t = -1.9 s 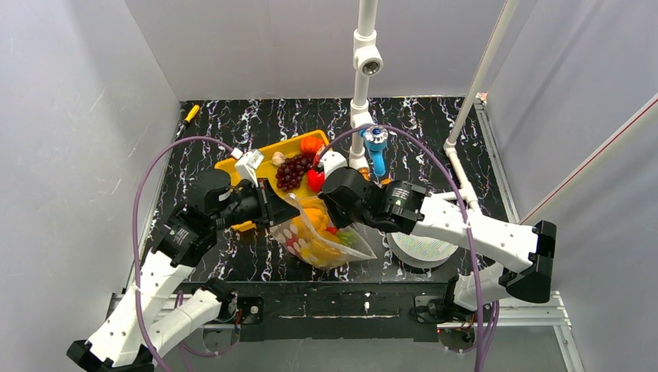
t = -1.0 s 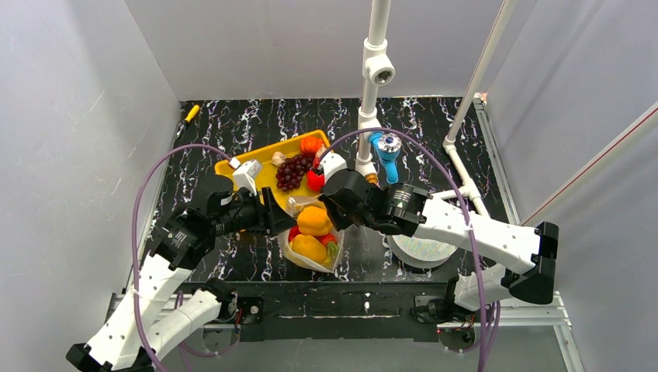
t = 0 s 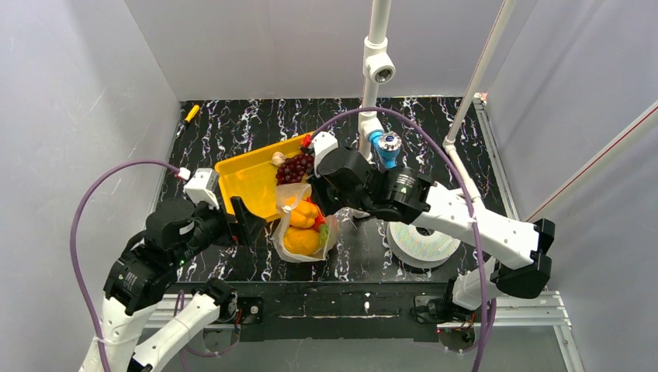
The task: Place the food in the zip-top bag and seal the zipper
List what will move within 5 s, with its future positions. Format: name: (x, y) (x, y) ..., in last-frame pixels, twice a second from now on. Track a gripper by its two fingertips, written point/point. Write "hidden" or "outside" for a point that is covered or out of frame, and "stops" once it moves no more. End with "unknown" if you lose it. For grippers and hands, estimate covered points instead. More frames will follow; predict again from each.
clear zip-top bag with white dots: (304, 225) (324, 229) (330, 230) (325, 228) (322, 228) (321, 231) (317, 229) (314, 225) (313, 216) (306, 217) (314, 221)
white garlic bulb: (278, 158) (278, 158) (278, 159) (278, 159) (277, 160) (276, 160) (270, 175) (276, 199) (308, 226) (307, 234) (317, 242)
yellow bell pepper: (302, 214) (320, 217) (325, 217) (320, 216) (317, 218) (317, 220) (314, 217) (310, 214) (307, 205) (303, 206) (309, 211)
yellow-orange mango: (301, 240) (321, 245) (327, 247) (322, 245) (319, 246) (319, 248) (315, 245) (311, 242) (306, 234) (299, 236) (308, 240)
robot's left gripper: (239, 215)/(265, 220) (251, 200)/(280, 200) (264, 167)/(287, 160) (269, 166)/(289, 158) (272, 164)/(289, 155) (275, 162)/(282, 159) (264, 160)/(274, 156) (271, 203)/(276, 203) (311, 227)/(315, 229) (298, 219)/(311, 223) (272, 205)/(292, 215)
robot's right gripper: (312, 198)/(312, 198) (337, 198)/(337, 198) (333, 203)/(333, 203) (329, 200)/(329, 200) (327, 201)/(327, 201) (327, 203)/(327, 203) (326, 202)/(326, 202) (323, 197)/(323, 197) (315, 187)/(315, 187) (308, 187)/(308, 187) (316, 189)/(316, 189)

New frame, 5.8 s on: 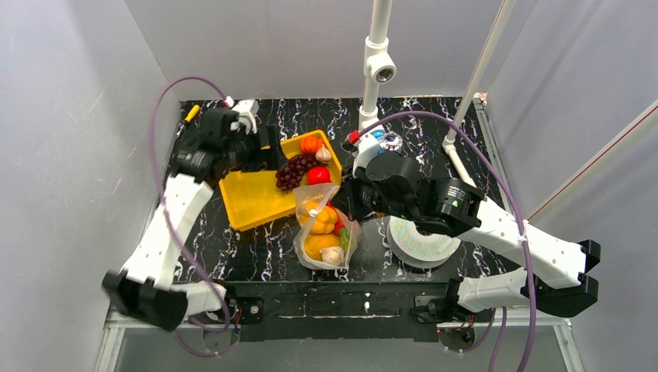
clear zip-top bag with white dots: (326, 228) (327, 230) (328, 231) (328, 232) (328, 232) (320, 224) (307, 215) (299, 213) (295, 218) (291, 222) (288, 226)
white garlic bulb: (332, 256) (334, 256) (335, 257) (336, 258) (336, 258) (327, 249) (309, 240) (296, 239) (291, 242) (287, 246) (285, 249)
red tomato: (319, 177) (319, 177) (319, 178) (317, 178) (302, 166) (273, 169) (267, 199) (275, 221) (275, 223) stops
yellow bell pepper: (320, 218) (320, 219) (321, 220) (321, 221) (321, 220) (315, 214) (302, 206) (291, 204) (287, 208) (282, 211) (279, 215)
yellow-orange mango: (322, 247) (323, 248) (325, 248) (325, 249) (325, 249) (316, 241) (302, 232) (291, 230) (286, 234) (281, 239) (278, 243)
robot's left gripper: (260, 161)/(287, 162) (293, 172)/(314, 170) (305, 174)/(325, 172) (312, 184)/(329, 182) (304, 175)/(322, 175) (265, 166)/(285, 167) (268, 214)/(280, 221) (280, 231)/(289, 234) (279, 232)/(291, 231) (278, 225)/(289, 225) (272, 227)/(286, 227)
robot's right gripper: (332, 200)/(332, 200) (333, 203)/(333, 203) (334, 202)/(334, 202) (334, 203)/(334, 203) (334, 204)/(334, 204) (327, 196)/(327, 196) (312, 184)/(312, 184) (291, 188)/(291, 188) (287, 196)/(287, 196) (283, 197)/(283, 197) (283, 202)/(283, 202)

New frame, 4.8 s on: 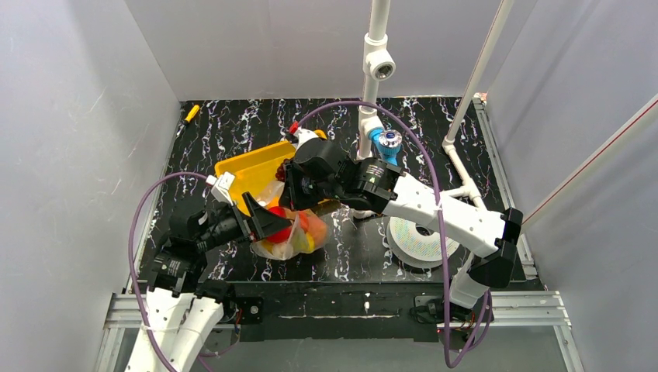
clear zip-top bag with white dots: (289, 225) (288, 228) (287, 231) (288, 231) (287, 232) (286, 233) (285, 235) stops
white garlic bulb: (285, 248) (286, 251) (288, 254) (289, 254) (288, 255) (287, 256) (288, 255) (289, 255) (295, 259) (298, 258) (299, 256)
red tomato: (277, 225) (279, 228) (281, 231) (281, 231) (280, 231) (278, 233) (279, 234) (280, 234) (290, 235) (293, 235) (294, 230)
yellow bell pepper: (280, 214) (278, 218) (276, 222) (275, 222) (274, 222) (273, 223) (273, 225) (273, 227) (273, 232) stops
yellow-orange mango: (278, 242) (278, 244) (278, 247) (279, 247) (277, 247) (276, 249) (275, 250) (275, 250) (279, 254) (283, 254) (285, 253)
robot's left gripper: (275, 226)/(288, 224) (264, 233)/(281, 234) (259, 237)/(276, 238) (255, 219)/(266, 223) (247, 197)/(264, 208) (256, 197)/(273, 212) (262, 202)/(267, 206) (261, 215)/(263, 217) (265, 223)/(267, 224) stops
robot's right gripper: (281, 201)/(281, 201) (285, 203)/(285, 203) (284, 205)/(284, 205) (282, 205)/(282, 205) (282, 206)/(282, 206) (280, 208)/(280, 208) (279, 210)/(279, 210) (286, 214)/(289, 213) (294, 222)/(316, 203) (309, 248)/(327, 216) (306, 275)/(316, 239)

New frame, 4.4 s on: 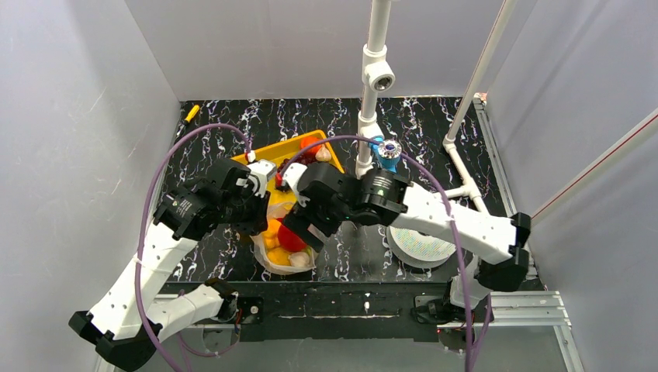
clear zip-top bag with white dots: (283, 240) (282, 238) (279, 234) (278, 233) (281, 234) (281, 235) (278, 236) (278, 237) (281, 241) (292, 249) (297, 253)
white garlic bulb: (298, 259) (299, 256) hidden hidden (305, 245) (305, 244) hidden hidden hidden hidden hidden
yellow bell pepper: (272, 233) (272, 234) (271, 235) (270, 236) (270, 237) (270, 238) (269, 239) (267, 240) (267, 244) (271, 257) (273, 264)
yellow-orange mango: (283, 255) (284, 253) (287, 252) (290, 252) (290, 253) (289, 253) (288, 255) (286, 257) (289, 259) (304, 263) (311, 265)
robot's left gripper: (266, 224)/(268, 225) (264, 224)/(266, 225) (261, 226)/(264, 227) (261, 227)/(263, 228) (261, 226)/(264, 227) (261, 227)/(264, 228) (260, 227)/(263, 228) (258, 229)/(261, 230) (246, 227)/(253, 229) (245, 235)/(266, 244) (269, 234)/(282, 253)
robot's right gripper: (305, 241)/(325, 211) (306, 264)/(318, 231) (305, 275)/(319, 242) (300, 252)/(317, 219) (301, 241)/(318, 209) (300, 231)/(317, 196) (303, 260)/(316, 223) (317, 265)/(326, 236) (327, 247)/(327, 247) (335, 247)/(335, 247) (339, 247)/(339, 247)

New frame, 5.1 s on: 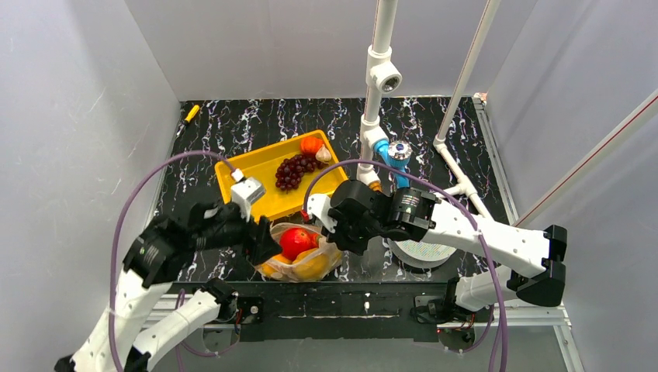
yellow-orange mango: (311, 265) (311, 264) (311, 264) (308, 258) (308, 257) (307, 263) (307, 261) (309, 251) (313, 246) (316, 246) (318, 253)
robot's left gripper: (268, 232)/(282, 248) (233, 255)/(253, 257) (255, 254)/(264, 256) (241, 249)/(243, 250) (248, 249)/(249, 250) (260, 243)/(261, 244) (251, 248)/(253, 249) (252, 239)/(254, 239) (252, 234)/(254, 235) (257, 244)/(259, 245) (262, 243)/(263, 244)
robot's right gripper: (339, 247)/(339, 247) (340, 245)/(340, 245) (340, 244)/(340, 244) (343, 236)/(343, 236) (345, 237)/(346, 235) (328, 248)/(334, 220) (337, 241)/(338, 236) (344, 228)/(344, 228) (339, 220)/(339, 220) (341, 229)/(341, 229) (334, 237)/(341, 210)

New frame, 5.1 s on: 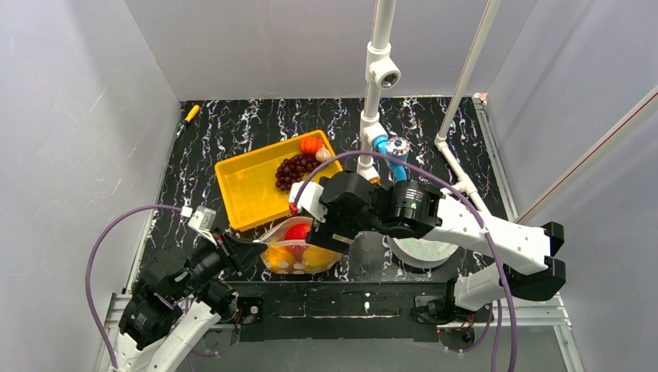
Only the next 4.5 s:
clear zip-top bag with white dots: (300, 247) (307, 250) (307, 252) (310, 255) (313, 256) (315, 258) stops
red tomato: (299, 238) (300, 245) hidden (301, 258) (303, 258) (306, 258) stops
yellow-orange mango: (319, 256) (322, 259) (323, 260) (327, 259) (331, 260) stops
robot's left gripper: (264, 244)/(265, 245) (269, 246)/(271, 248) (270, 245)/(271, 246) (257, 237)/(272, 250) (270, 229)/(283, 258) (288, 249)/(288, 250) (290, 250)/(290, 250) (290, 249)/(291, 252) (292, 246)/(292, 246) (291, 246)/(291, 246)
robot's right gripper: (325, 240)/(334, 204) (280, 261)/(280, 221) (278, 269)/(277, 237) (284, 250)/(284, 247) (289, 251)/(289, 251) (293, 249)/(293, 246) (294, 240)/(294, 239) (293, 242)/(293, 242) (295, 244)/(295, 244) (283, 245)/(284, 229)

